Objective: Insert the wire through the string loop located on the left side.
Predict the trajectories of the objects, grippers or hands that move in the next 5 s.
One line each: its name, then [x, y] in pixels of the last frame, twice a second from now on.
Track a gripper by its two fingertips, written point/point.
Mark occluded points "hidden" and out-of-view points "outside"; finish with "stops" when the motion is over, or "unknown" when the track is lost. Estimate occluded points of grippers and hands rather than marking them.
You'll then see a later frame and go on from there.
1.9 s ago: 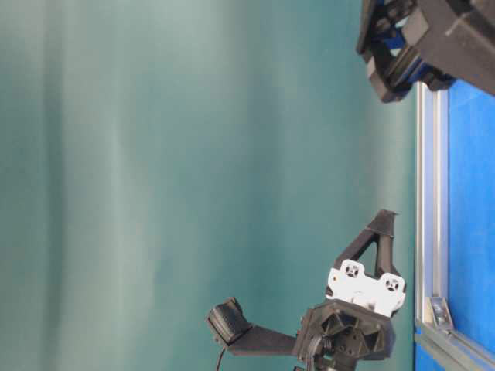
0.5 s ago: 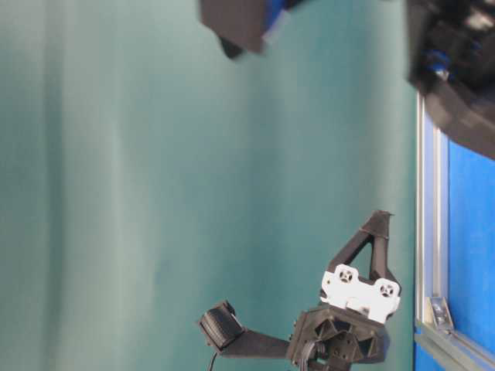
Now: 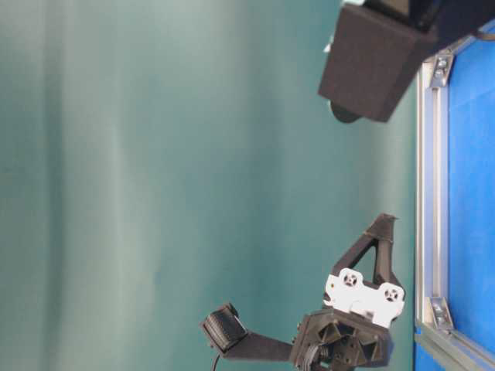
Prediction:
black USB wire: [486, 36] [484, 41] [479, 44] hidden hidden hidden hidden hidden [491, 243] [490, 271] [488, 294]
right gripper: outside outside outside outside outside outside outside [493, 220]/[493, 218] [491, 217]/[493, 215] [487, 247]/[493, 245] [485, 277]/[492, 275]

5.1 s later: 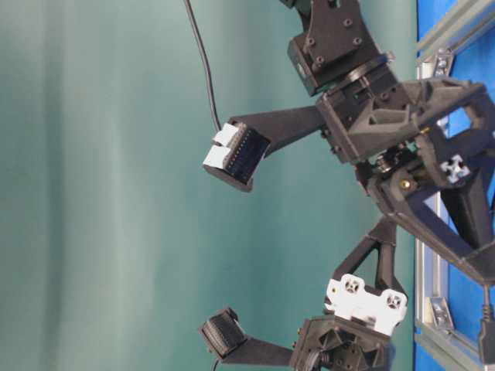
black USB wire: [487, 300] [488, 300] [488, 300] [489, 310] [492, 344] hidden hidden hidden hidden hidden hidden
left gripper: [395, 219]/[386, 216] [395, 219]/[386, 216] [395, 219]/[386, 216] [395, 219]/[386, 216] [395, 219]/[386, 216] [395, 220]/[386, 217] [396, 223]/[387, 220] [391, 274]/[382, 271] outside outside outside
right gripper: [484, 284]/[492, 283] [485, 286]/[492, 284] [485, 286]/[493, 284] [487, 293]/[493, 291] [493, 326]/[493, 324] [493, 359]/[493, 357] stops

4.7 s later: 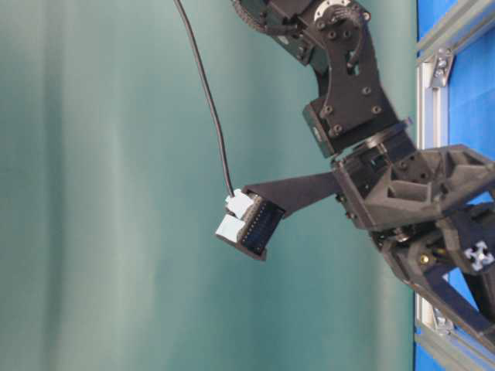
right gripper: [493, 359]/[493, 357] [493, 359]/[493, 357] [493, 359]/[493, 357] [493, 359]/[493, 357] [493, 359]/[493, 357] [493, 359]/[493, 357] [493, 359]/[493, 357] [493, 356]/[493, 360] [493, 347]/[493, 367] [493, 342]/[493, 369] [492, 344]/[493, 369]

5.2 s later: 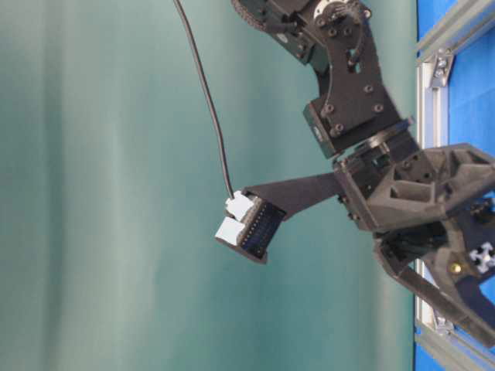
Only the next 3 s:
right gripper: [491, 345]/[493, 369] [490, 346]/[493, 369] [490, 346]/[493, 369] [488, 347]/[493, 369] [454, 352]/[470, 369] [316, 365]/[326, 369] [249, 356]/[254, 369]

